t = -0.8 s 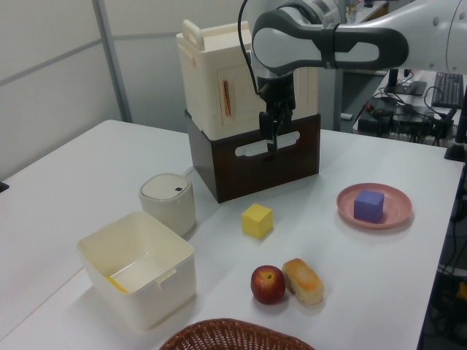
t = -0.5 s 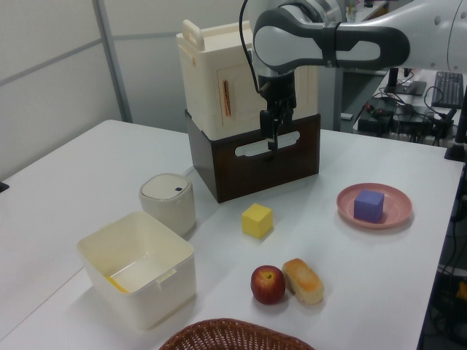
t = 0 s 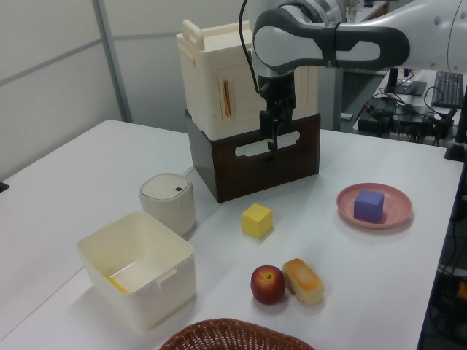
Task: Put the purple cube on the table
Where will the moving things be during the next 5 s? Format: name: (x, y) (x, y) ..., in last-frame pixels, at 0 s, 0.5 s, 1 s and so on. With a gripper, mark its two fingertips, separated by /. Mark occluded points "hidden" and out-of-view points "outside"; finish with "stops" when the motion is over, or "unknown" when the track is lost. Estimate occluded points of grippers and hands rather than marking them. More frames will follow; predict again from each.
gripper: (287, 130)/(274, 149) (287, 130)/(274, 150) (288, 131)/(274, 150) (292, 134)/(278, 153) (303, 132)/(292, 150) (331, 130)/(321, 146) (353, 151)/(342, 165) (363, 176)/(352, 189) (371, 187)/(361, 201) (372, 193)/(364, 206) (372, 196)/(367, 204)

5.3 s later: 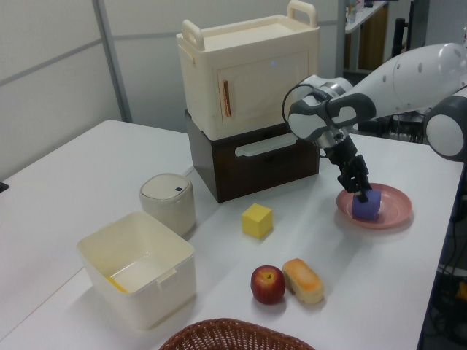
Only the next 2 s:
purple cube: (366, 204) (352, 196) (323, 206) (302, 221) (296, 225)
gripper: (370, 193)/(365, 201) (356, 184)/(352, 192) (326, 197)/(319, 207) (308, 187)/(293, 204) (296, 148)/(280, 165)

